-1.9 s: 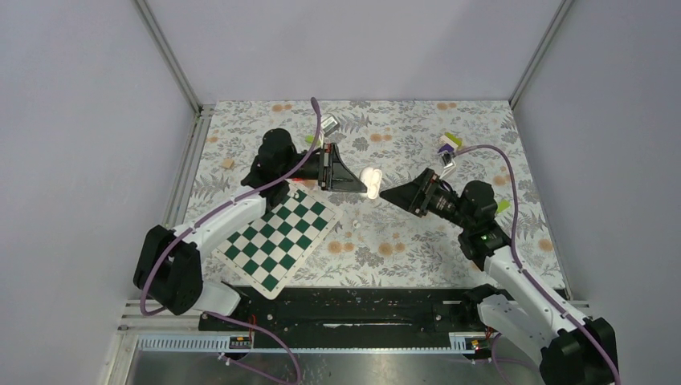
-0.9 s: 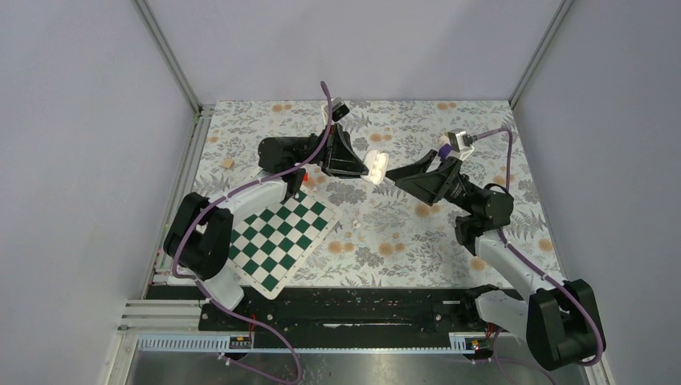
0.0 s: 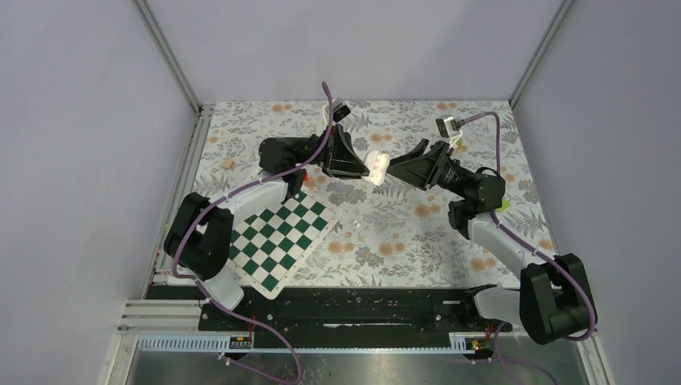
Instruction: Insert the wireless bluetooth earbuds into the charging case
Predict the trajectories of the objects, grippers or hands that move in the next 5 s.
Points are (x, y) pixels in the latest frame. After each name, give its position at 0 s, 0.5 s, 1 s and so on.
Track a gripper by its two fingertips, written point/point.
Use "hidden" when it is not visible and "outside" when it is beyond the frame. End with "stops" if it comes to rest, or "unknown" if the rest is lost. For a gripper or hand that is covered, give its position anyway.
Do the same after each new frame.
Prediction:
white charging case: (377, 167) (376, 167) (376, 167) (375, 166) (375, 167) (375, 167) (375, 168) (375, 168) (375, 168) (373, 170) (374, 182)
robot's left gripper: (373, 174)/(370, 172) (372, 174)/(370, 172) (372, 174)/(369, 172) (372, 174)/(369, 172) (372, 174)/(369, 172) (372, 174)/(369, 172) (371, 175)/(369, 173) (371, 175)/(369, 173) (371, 175)/(369, 173) (374, 178)/(364, 170) (353, 159)/(355, 155)
robot's right gripper: (387, 167)/(380, 163) (379, 169)/(373, 166) (380, 170)/(374, 167) (381, 170)/(375, 167) (382, 171)/(374, 167) (382, 171)/(375, 168) (382, 172)/(376, 168) (381, 171)/(375, 168) (379, 170)/(376, 169) (379, 171)/(376, 169) (376, 182)/(375, 184)

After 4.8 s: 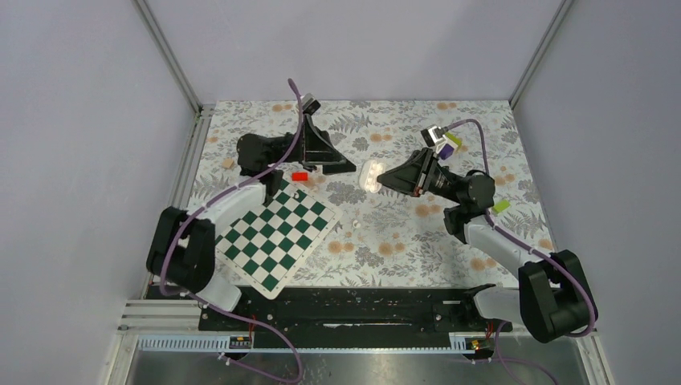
white charging case: (371, 175) (380, 195) (381, 204) stops
robot's left gripper: (357, 167)/(347, 159) (347, 182)/(360, 181) (366, 200)/(378, 201) (377, 204)/(382, 204) (382, 201)/(385, 200) stops
robot's right gripper: (377, 176)/(374, 176) (383, 196)/(385, 198) (384, 204)/(387, 206) (384, 203)/(387, 205) (382, 200)/(388, 206) (385, 198)/(387, 201) (385, 195)/(386, 198) stops

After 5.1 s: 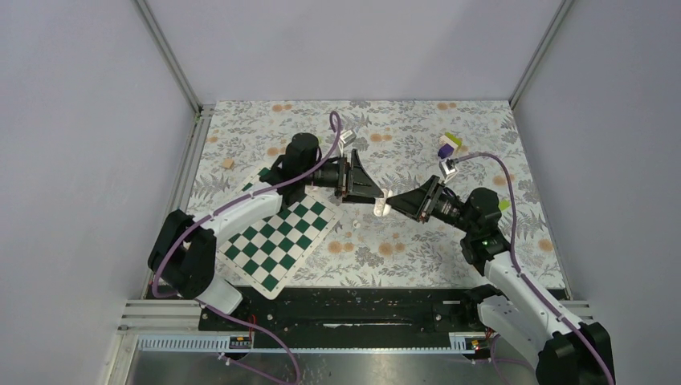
white charging case: (382, 203) (387, 220) (393, 236) (395, 250) (393, 252) (385, 240) stops
robot's left gripper: (375, 200)/(383, 193) (329, 192)/(352, 187) (334, 223)/(353, 225) (343, 225)/(360, 228) (339, 217)/(364, 225) (342, 216)/(361, 222) (345, 225)/(359, 233) (351, 220)/(361, 228) (350, 222)/(360, 229) (353, 222)/(359, 226) (356, 220)/(361, 224)
robot's right gripper: (387, 199)/(388, 201) (391, 217)/(393, 219) (396, 234)/(400, 236) (397, 250)/(401, 251) (393, 247)/(396, 247) (386, 236)/(389, 235) stops

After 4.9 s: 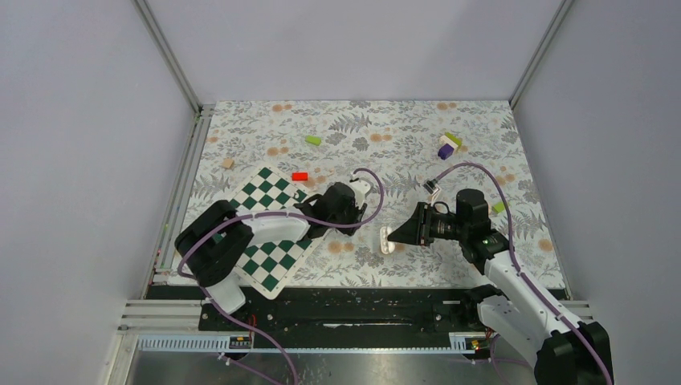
robot's left gripper: (355, 221)/(360, 225) (356, 217)/(361, 222) (347, 221)/(364, 228) (351, 222)/(365, 226) (355, 223)/(362, 225) (358, 216)/(364, 220) (358, 220)/(362, 225) (355, 220)/(358, 226) (355, 220)/(357, 226) (354, 218)/(362, 225) (351, 244)/(360, 245)

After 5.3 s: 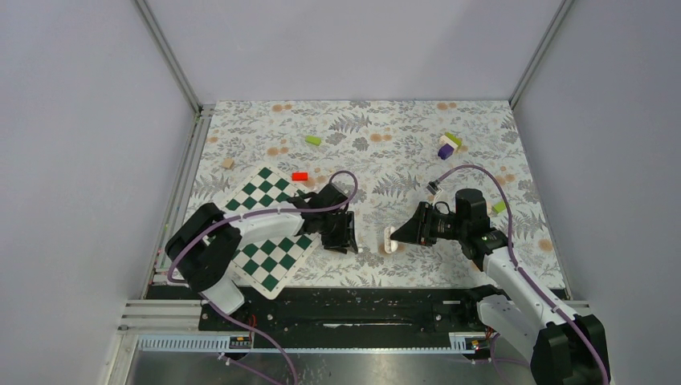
white earbud: (360, 250) (360, 250) (362, 252) (363, 251) (367, 229) (380, 225) (383, 226) stops
robot's left gripper: (347, 252)/(357, 251) (352, 252)/(360, 251) (358, 250)/(363, 249) (361, 248)/(363, 248) (365, 222)/(366, 222) (377, 224)/(378, 224) (380, 226)/(382, 226) stops

